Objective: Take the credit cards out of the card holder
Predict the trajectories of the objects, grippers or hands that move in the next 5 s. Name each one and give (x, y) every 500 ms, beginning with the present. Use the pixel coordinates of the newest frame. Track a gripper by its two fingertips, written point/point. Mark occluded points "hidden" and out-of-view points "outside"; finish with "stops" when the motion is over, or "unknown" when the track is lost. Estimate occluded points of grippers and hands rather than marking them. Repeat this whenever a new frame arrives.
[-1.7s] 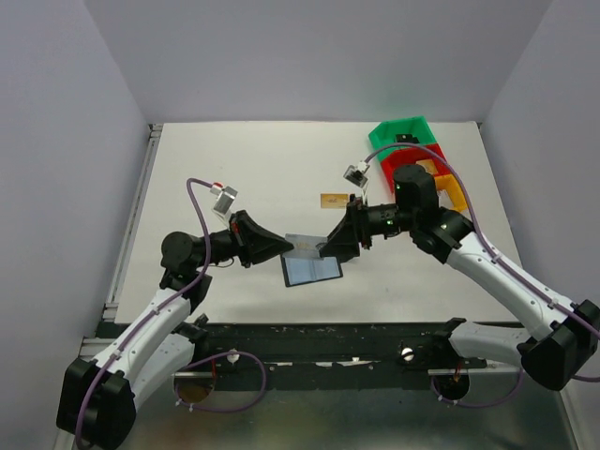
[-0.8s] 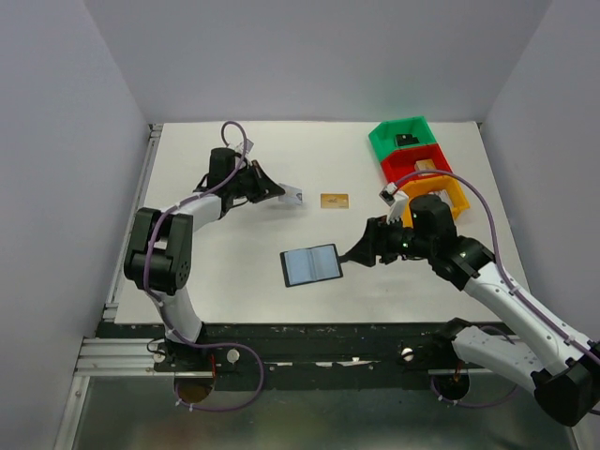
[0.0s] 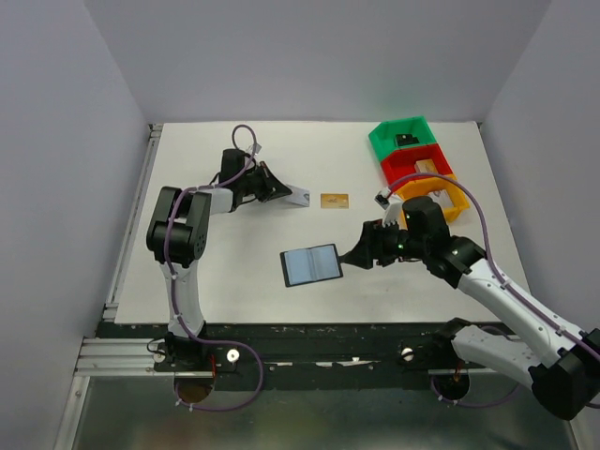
robot's left gripper: (290, 190)/(290, 190) (292, 194)/(295, 191) (282, 194)/(291, 188) (249, 195)/(263, 186) (249, 224)/(268, 211) (265, 246)/(287, 240) (277, 255)/(298, 251) (299, 257)/(315, 256) (310, 263)/(326, 263) (313, 264)/(329, 265) (314, 264)/(331, 265)
robot's right gripper: (345, 259)/(360, 253) (344, 260)/(359, 255) (344, 262)/(359, 256) (349, 252)/(368, 247) (343, 257)/(363, 254) (344, 257)/(354, 256) (345, 255)/(345, 255) (342, 261)/(342, 261) (339, 260)/(339, 260) stops

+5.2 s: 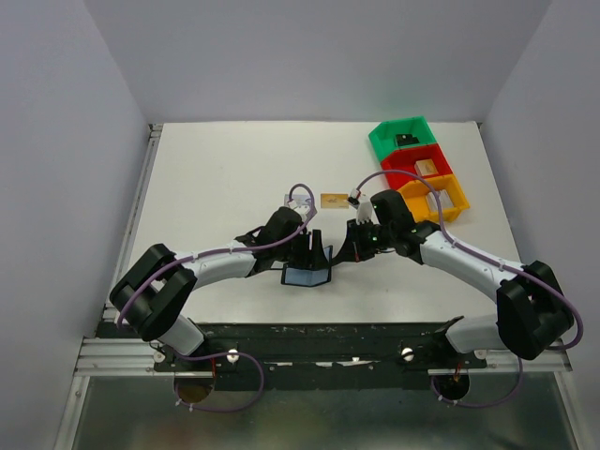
robot's left gripper: (313, 264)/(330, 266) (308, 260)/(325, 262) (303, 257)/(322, 259) (312, 262)/(332, 267) (309, 263)/(328, 267) (302, 258)/(323, 261) (295, 259)/(316, 262) (288, 248)/(308, 249) (315, 254)/(331, 258) (322, 260)/(338, 265) (321, 260)/(336, 265)

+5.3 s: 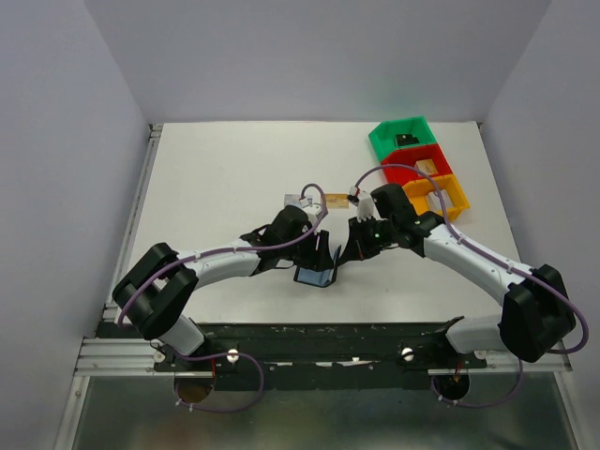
robot's left gripper: (320, 261)/(335, 266) (312, 262)/(328, 266) (310, 262)/(321, 264) (314, 260)/(322, 262) (315, 260)/(329, 264) (309, 259)/(324, 263) (299, 261)/(312, 263) (298, 253)/(310, 255) (310, 263)/(311, 264) (306, 264)/(307, 264) (302, 264)/(303, 264)
robot's right gripper: (343, 257)/(343, 257) (343, 257)/(343, 257) (343, 257)/(343, 257) (346, 256)/(346, 256) (348, 255)/(348, 255) (348, 255)/(348, 255) (349, 257)/(359, 255) (353, 244)/(361, 241) (330, 258)/(331, 257) (340, 272)/(341, 272) (340, 267)/(347, 268)

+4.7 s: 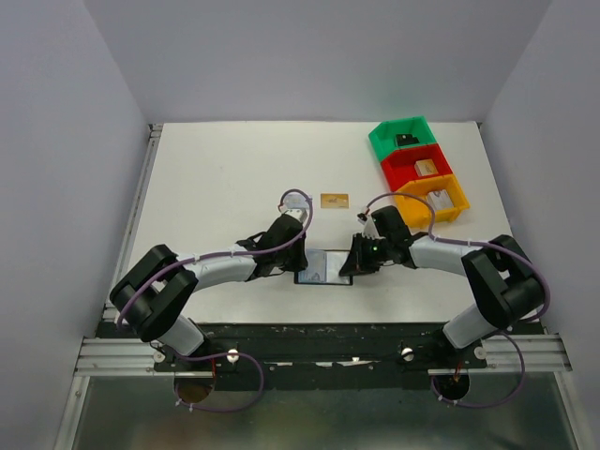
robot's right gripper: (341, 272)/(343, 272) (338, 261)/(344, 261) (323, 259)/(327, 260) (321, 264)/(325, 265) (321, 264)/(325, 265) stops

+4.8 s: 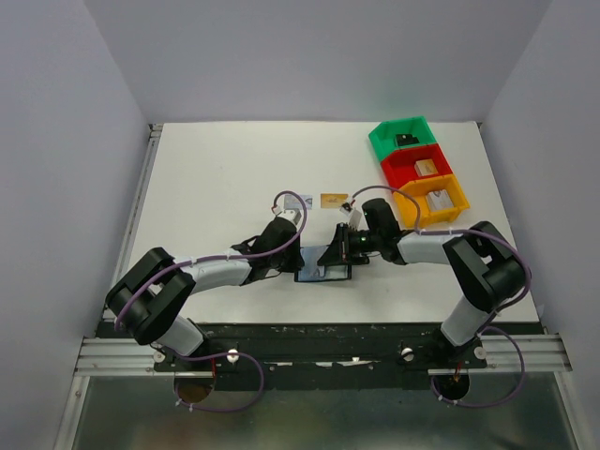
silver credit card: (318, 262) (319, 262) (325, 260) (332, 256) (335, 256) (327, 278) (325, 286) (324, 284) (323, 282) (290, 221) (288, 215)
robot's left gripper: (304, 264)/(304, 264) (304, 264)/(304, 264) (304, 264)/(304, 264) (302, 266)/(302, 266) (293, 243)/(317, 246) (301, 240)/(308, 254) (309, 253)/(308, 267) (313, 267)/(313, 275) (314, 275)/(314, 275) (288, 224)/(288, 224) (281, 210)/(281, 210)
robot's right gripper: (318, 263)/(320, 263) (320, 263)/(321, 263) (325, 263)/(325, 263) (335, 260)/(335, 260) (344, 244)/(344, 244) (333, 279)/(333, 279) (331, 286)/(331, 286) (329, 286)/(329, 286) (328, 284)/(328, 284) (343, 255)/(355, 244) (346, 255)/(358, 247)

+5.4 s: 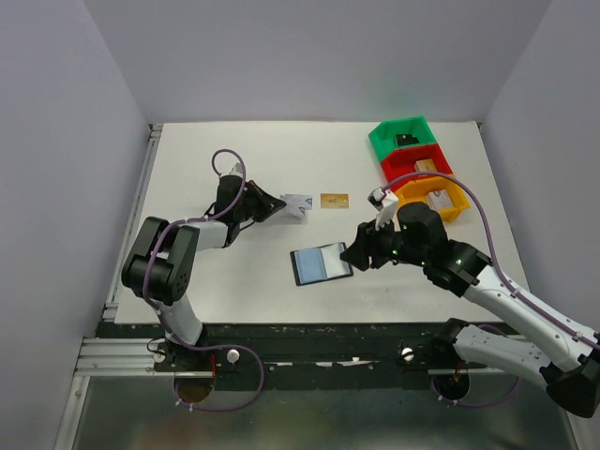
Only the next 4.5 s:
silver credit card: (292, 207) (297, 217) stops
robot's left gripper: (285, 202)/(285, 202) (289, 213)/(289, 213) (287, 217)/(289, 214) (284, 223)/(289, 216) (277, 224)/(285, 217) (280, 221)/(289, 214) (242, 214)/(265, 198) (249, 246)/(268, 234) (258, 254)/(276, 246) (264, 259)/(281, 252)
robot's right gripper: (340, 255)/(352, 248) (339, 256)/(350, 249) (338, 257)/(350, 250) (338, 257)/(350, 250) (339, 256)/(352, 249) (342, 257)/(356, 250) (358, 250)/(379, 248) (355, 259)/(372, 259) (354, 256)/(363, 257) (356, 255)/(356, 255)

